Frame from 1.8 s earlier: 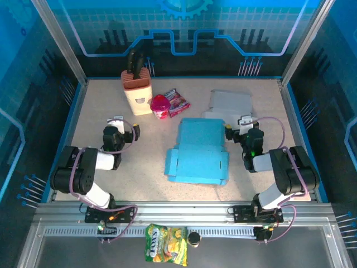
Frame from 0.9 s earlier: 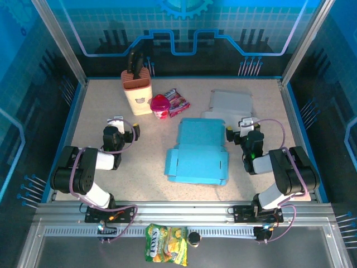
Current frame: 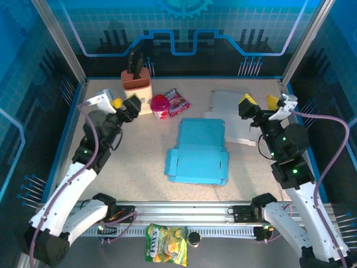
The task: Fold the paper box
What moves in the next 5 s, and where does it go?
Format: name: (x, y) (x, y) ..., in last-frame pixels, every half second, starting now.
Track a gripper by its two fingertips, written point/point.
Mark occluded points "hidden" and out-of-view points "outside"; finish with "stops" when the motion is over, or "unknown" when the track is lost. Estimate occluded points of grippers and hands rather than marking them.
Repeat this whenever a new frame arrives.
blue and white paper box: (199, 152) (199, 152) (199, 152) (198, 151) (197, 147) (197, 142) (196, 140) (196, 139) (197, 136) (201, 131) (205, 125)
robot's left gripper: (122, 100)/(136, 96) (167, 157)/(179, 155) (162, 153)/(172, 149) (165, 155)/(175, 152) (165, 155)/(174, 152) (166, 155)/(173, 153) (167, 155)/(173, 153) (167, 155)/(173, 153) (170, 151)/(182, 149) (170, 138)/(185, 145) (158, 131)/(176, 142)
robot's right gripper: (245, 95)/(266, 97) (218, 167)/(230, 172) (209, 181)/(218, 189) (206, 178)/(213, 188) (209, 169)/(214, 177) (213, 158)/(217, 165) (214, 158)/(218, 165) (214, 160)/(216, 163) (214, 150)/(214, 150) (212, 119)/(212, 120) (218, 101)/(218, 101)

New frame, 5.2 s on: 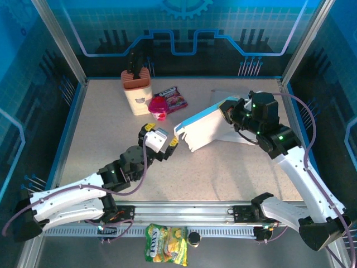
blue and white paper box: (207, 123) (208, 123) (208, 124) (205, 129) (204, 134) (203, 134) (203, 134) (204, 142) (202, 155) (199, 157) (197, 157)
robot's left gripper: (157, 126)/(174, 137) (168, 131)/(183, 147) (175, 131)/(181, 136) (177, 132)/(177, 133) (174, 138)/(174, 138) (173, 138)/(173, 138) (172, 138)/(173, 138) (159, 133)/(174, 140) (142, 141)/(155, 143) (139, 152)/(150, 152) (147, 154)/(155, 154)
robot's right gripper: (220, 106)/(220, 106) (223, 108)/(223, 109) (222, 111)/(222, 111) (215, 110)/(219, 120) (202, 114)/(206, 123) (195, 112)/(198, 118) (194, 113)/(195, 114) (197, 124)/(198, 124) (192, 131)/(192, 131) (192, 136)/(192, 136) (192, 137)/(192, 137)

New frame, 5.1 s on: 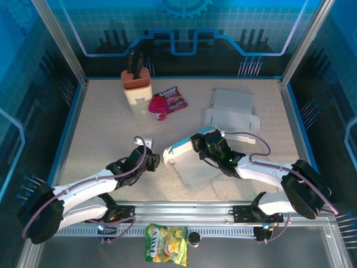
robot's left gripper: (149, 155)/(157, 156) (157, 153)/(166, 157) (161, 157)/(169, 162) (160, 155)/(170, 160) (156, 154)/(165, 158) (149, 152)/(158, 155) (161, 154)/(168, 159) (166, 155)/(172, 160) (169, 155)/(173, 159) stops

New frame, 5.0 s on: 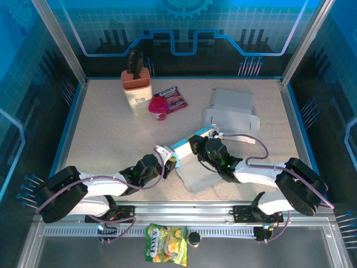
blue and white paper box: (199, 159) (200, 157) (200, 156) (200, 156) (200, 157) (199, 157) (200, 157) (195, 156) (190, 155) (185, 154) (180, 152)
robot's left gripper: (171, 155)/(175, 159) (173, 154)/(177, 157) (174, 151)/(176, 153) (174, 148)/(176, 149) (175, 147)/(175, 147) (175, 144)/(177, 145) (176, 143)/(178, 144) (177, 143)/(177, 143) (173, 140)/(173, 140) (158, 142)/(158, 142) (155, 140)/(155, 140)
robot's right gripper: (189, 138)/(190, 138) (190, 137)/(190, 137) (191, 136)/(191, 137) (191, 136)/(191, 136) (192, 136)/(192, 136) (193, 136)/(193, 136) (194, 136)/(194, 136) (195, 136)/(195, 136) (196, 130)/(199, 140) (221, 127)/(227, 134) (215, 133)/(219, 134)

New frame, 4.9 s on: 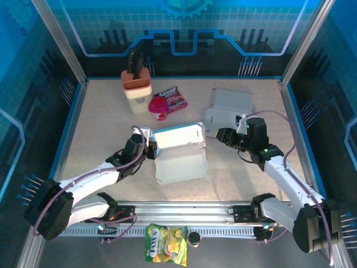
blue and white paper box: (180, 154) (181, 149) (182, 149) (181, 151) (182, 151) (181, 149) (182, 146) stops
robot's right gripper: (217, 133)/(221, 135) (210, 128)/(215, 128) (207, 130)/(212, 127) (204, 132)/(208, 129) (200, 134)/(205, 130) (204, 133)/(212, 127) (208, 128)/(212, 125) (204, 127)/(207, 125) (198, 129)/(202, 126) (196, 128)/(199, 126) (195, 129)/(198, 127)

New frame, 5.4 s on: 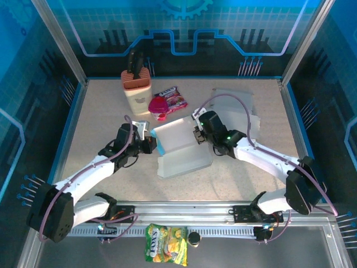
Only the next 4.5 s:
blue and white paper box: (182, 147) (182, 148) (182, 150) (182, 153) (182, 153) (181, 153) (180, 155) (179, 157) (176, 159) (175, 159)
robot's left gripper: (157, 141)/(157, 141) (158, 140)/(158, 140) (158, 141)/(158, 141) (158, 144)/(158, 144) (160, 144)/(160, 144) (158, 145)/(160, 145) (157, 148)/(160, 148) (158, 151)/(160, 151) (157, 150)/(157, 150) (154, 151)/(155, 151)
robot's right gripper: (198, 127)/(199, 127) (199, 127)/(200, 127) (200, 133)/(201, 133) (200, 137)/(200, 137) (200, 141)/(201, 140) (200, 141)/(201, 141) (199, 140)/(199, 140) stops

